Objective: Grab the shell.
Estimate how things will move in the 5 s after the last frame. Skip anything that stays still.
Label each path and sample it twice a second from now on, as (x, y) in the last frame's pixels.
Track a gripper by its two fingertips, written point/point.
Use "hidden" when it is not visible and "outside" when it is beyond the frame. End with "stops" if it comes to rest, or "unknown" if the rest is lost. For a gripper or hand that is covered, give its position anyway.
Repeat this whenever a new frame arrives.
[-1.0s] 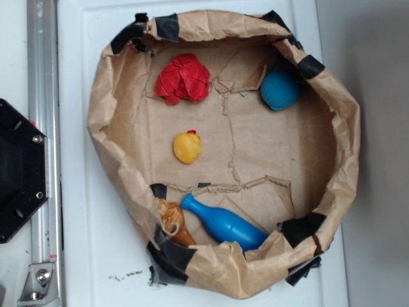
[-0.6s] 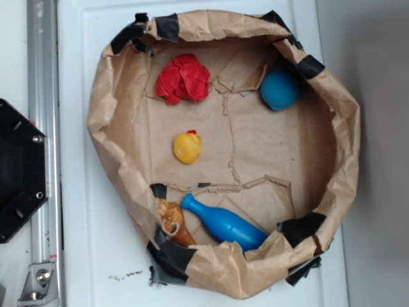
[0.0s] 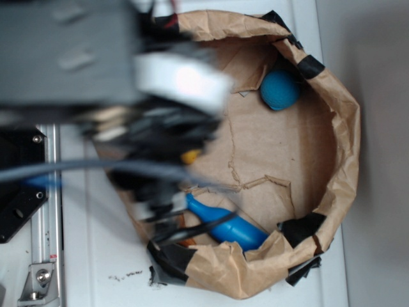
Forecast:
orange-brown conch shell: (174, 223) (174, 223) (174, 223) (173, 223) (169, 221) (167, 218) (162, 203) (162, 202) (162, 202) (161, 200) (155, 191)
black robot gripper: (125, 144)/(144, 201) (173, 134)/(192, 187) (190, 164)/(208, 210) (170, 178)/(184, 224) (160, 185)/(174, 230) (169, 190)/(176, 229) (163, 191)/(167, 216) (165, 156)/(173, 187) (153, 138)/(159, 182) (155, 156)/(161, 208) (148, 163)/(153, 214)

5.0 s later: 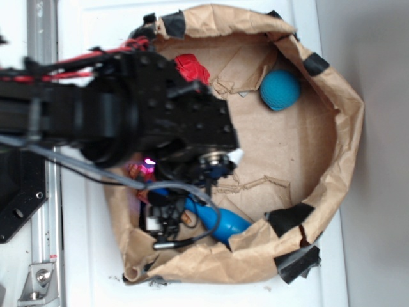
orange-brown conch shell: (155, 191) (153, 189) (153, 191) (154, 193) (173, 192) (178, 191) (183, 190) (195, 182) (194, 181) (220, 129) (238, 100)
blue plastic bottle: (225, 224) (226, 221) (227, 218) (228, 218) (239, 207) (245, 204) (251, 202) (269, 194) (270, 194) (265, 196) (265, 196)
black robot gripper: (148, 163)/(153, 214) (129, 169)/(138, 218) (126, 177)/(133, 215) (134, 171)/(136, 209) (153, 171)/(148, 209) (159, 172)/(152, 207) (166, 173)/(158, 206) (177, 165)/(174, 202) (176, 165)/(174, 202) (193, 115)/(191, 156) (208, 86)/(204, 130)

